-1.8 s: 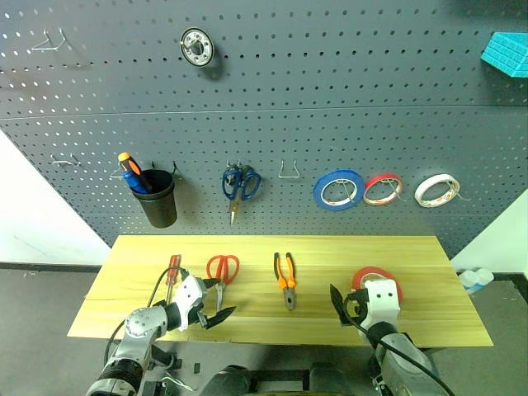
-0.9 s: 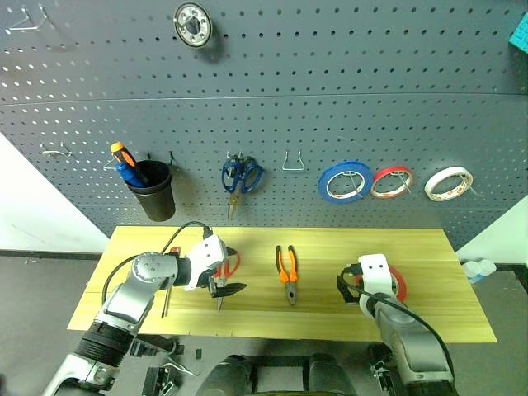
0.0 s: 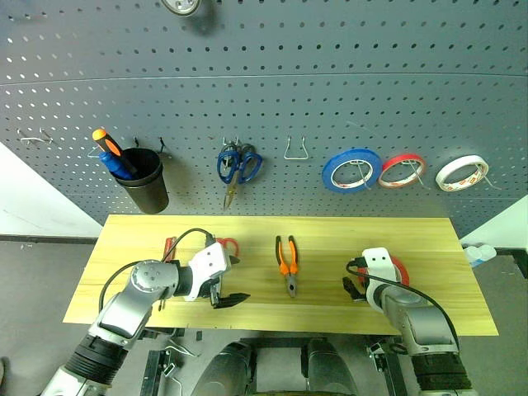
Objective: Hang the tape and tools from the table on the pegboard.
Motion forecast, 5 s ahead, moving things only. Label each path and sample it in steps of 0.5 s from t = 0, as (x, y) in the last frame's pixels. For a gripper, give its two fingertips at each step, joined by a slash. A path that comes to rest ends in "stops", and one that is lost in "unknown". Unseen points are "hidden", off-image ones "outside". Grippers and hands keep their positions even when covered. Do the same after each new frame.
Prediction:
large orange-red tape roll: (383, 277) (380, 276) (380, 274) (388, 270) (403, 264) (417, 246) (420, 217) (417, 185) (400, 183) (388, 184) (384, 184)
left gripper: (240, 261)/(251, 295) (240, 255)/(251, 289) (241, 250)/(252, 284) (245, 245)/(256, 278) (250, 241)/(261, 274) (256, 228)/(268, 262) (259, 220)/(272, 256) (261, 219)/(274, 257) (260, 221)/(273, 258) (259, 222)/(273, 259) (257, 215)/(273, 252)
right gripper: (343, 278)/(376, 276) (349, 276)/(367, 275) (355, 274)/(363, 273) (363, 270)/(371, 269) (376, 269)/(387, 267) (386, 255)/(400, 253) (387, 227)/(402, 224) (383, 195)/(399, 191) (369, 193)/(384, 190) (360, 194)/(374, 192) (356, 194)/(370, 191)

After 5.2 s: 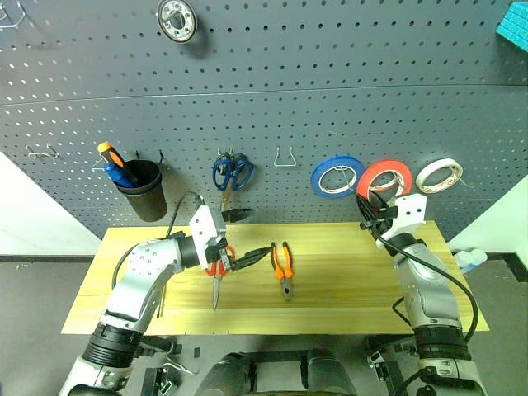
large orange-red tape roll: (384, 184) (385, 184) (384, 183) (394, 186) (396, 185) (408, 174) (413, 167) (418, 163) (423, 161) (427, 159) (428, 157)
orange and black pliers: (283, 271) (283, 271) (283, 271) (285, 271) (285, 268) (286, 259) (286, 253) (286, 250) (286, 248) stops
red-handled scissors: (217, 271) (217, 271) (217, 271) (219, 271) (219, 268) (218, 257) (216, 252) (215, 248) (214, 246) stops
left gripper: (257, 210)/(274, 247) (259, 205)/(277, 241) (260, 204)/(279, 239) (254, 212)/(275, 246) (231, 241)/(250, 272) (220, 259)/(243, 288) (219, 262)/(245, 290) (223, 266)/(249, 295) (218, 269)/(246, 297) (217, 271)/(248, 300) (218, 272)/(249, 301)
right gripper: (356, 193)/(370, 191) (357, 194)/(370, 191) (355, 200)/(374, 196) (354, 229)/(384, 224) (310, 260)/(341, 251) (293, 257)/(323, 249) (275, 256)/(308, 249) (266, 257)/(299, 251) (268, 254)/(301, 249) (272, 252)/(303, 247) (273, 255)/(301, 251)

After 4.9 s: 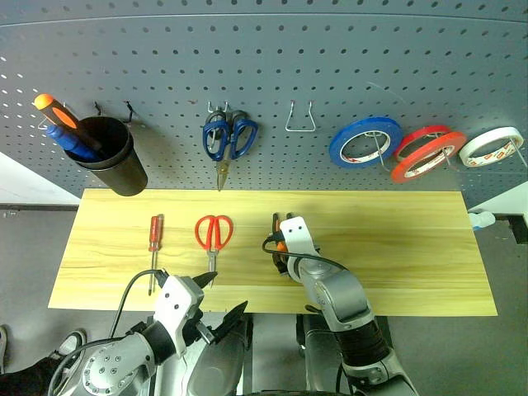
large orange-red tape roll: (428, 158) (429, 157) (429, 156) (430, 155) (431, 157) (427, 158) (418, 162) (409, 166) (400, 167) (394, 165) (393, 164)
orange and black pliers: (286, 245) (282, 244) (279, 242) (279, 241) (293, 241) (296, 232) (293, 176) (289, 120) (283, 86) (280, 86) (278, 81)
red-handled scissors: (213, 243) (213, 243) (212, 243) (212, 242) (214, 242) (214, 243) (214, 247) (214, 252) (213, 255) stops
left gripper: (218, 272)/(248, 301) (220, 271)/(250, 300) (222, 269)/(251, 298) (223, 267)/(252, 296) (225, 261)/(252, 290) (228, 250)/(253, 279) (230, 243)/(253, 273) (232, 237)/(254, 267) (235, 231)/(257, 260) (229, 223)/(254, 250) (228, 222)/(254, 250)
right gripper: (273, 255)/(303, 251) (273, 256)/(296, 252) (273, 256)/(289, 253) (276, 256)/(288, 253) (287, 255)/(303, 250) (286, 247)/(308, 239) (278, 198)/(306, 189) (269, 148)/(303, 140) (261, 114)/(298, 106) (261, 107)/(293, 100) (259, 100)/(291, 94)

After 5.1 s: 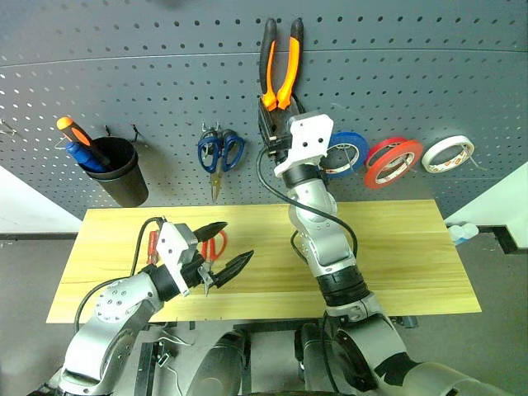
large orange-red tape roll: (393, 164) (393, 164) (393, 164) (393, 164) (393, 163) (395, 163) (397, 164) (399, 164) (401, 165) (405, 167) (412, 170)
orange and black pliers: (278, 80) (282, 81) (287, 90) (286, 95) (286, 100) (286, 105) (287, 113) (288, 120) (290, 123) (293, 125) (301, 124)
left gripper: (229, 223)/(254, 250) (226, 225)/(251, 253) (222, 224)/(249, 252) (213, 220)/(243, 248) (205, 215)/(237, 243) (201, 215)/(234, 242) (199, 216)/(233, 243) (198, 217)/(232, 243) (200, 217)/(233, 244) (196, 226)/(229, 253) (182, 242)/(218, 263)
right gripper: (259, 98)/(291, 92) (263, 98)/(295, 93) (268, 106)/(299, 101) (268, 110)/(298, 106) (267, 115)/(297, 110) (266, 119)/(298, 113) (262, 123)/(301, 117) (257, 128)/(304, 120) (266, 143)/(309, 131) (279, 172)/(320, 157) (289, 220)/(325, 199)

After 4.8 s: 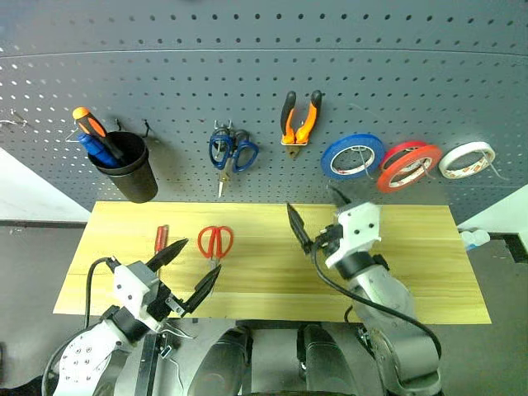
large orange-red tape roll: (409, 169) (417, 170) (423, 171) stops
orange and black pliers: (298, 125) (306, 124) (313, 123) stops
left gripper: (188, 238)/(221, 265) (174, 247)/(213, 259) (170, 251)/(213, 254) (182, 249)/(226, 251) (192, 249)/(234, 251) (194, 251)/(235, 253) (195, 254)/(236, 255) (196, 255)/(237, 257) (202, 256)/(230, 258) (211, 257)/(219, 258) (212, 262)/(220, 263)
right gripper: (287, 202)/(328, 186) (291, 247)/(321, 219) (303, 272)/(325, 234) (316, 268)/(337, 226) (313, 267)/(335, 226) (312, 272)/(334, 229) (312, 277)/(333, 233) (311, 280)/(332, 235) (311, 278)/(332, 234) (311, 276)/(333, 233) (314, 274)/(336, 230)

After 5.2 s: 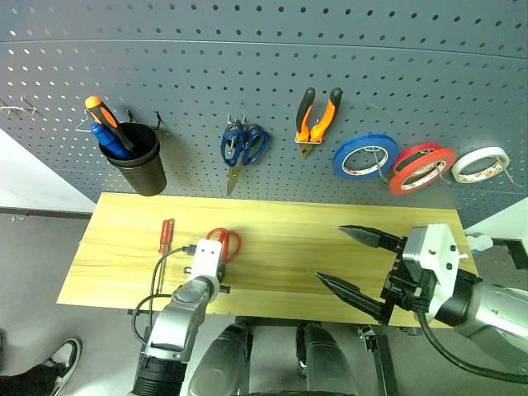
red-handled scissors: (219, 255) (231, 247) (252, 236) (266, 233) (271, 214) (258, 199) (245, 183) (239, 177) (236, 175) (243, 177) (241, 174)
left gripper: (213, 265)/(220, 266) (224, 256)/(231, 258) (241, 243)/(248, 247) (254, 237)/(262, 243) (257, 217)/(266, 228) (244, 202)/(253, 212) (230, 187)/(240, 195) (224, 181)/(234, 189) (221, 173)/(233, 182) (227, 175)/(238, 184) (226, 174)/(238, 183)
right gripper: (315, 272)/(337, 228) (325, 262)/(349, 215) (345, 249)/(371, 202) (357, 251)/(384, 200) (354, 261)/(379, 208) (353, 265)/(376, 211) (352, 269)/(372, 215) (352, 270)/(373, 217) (351, 271)/(372, 218) (351, 273)/(371, 220) (349, 275)/(369, 224)

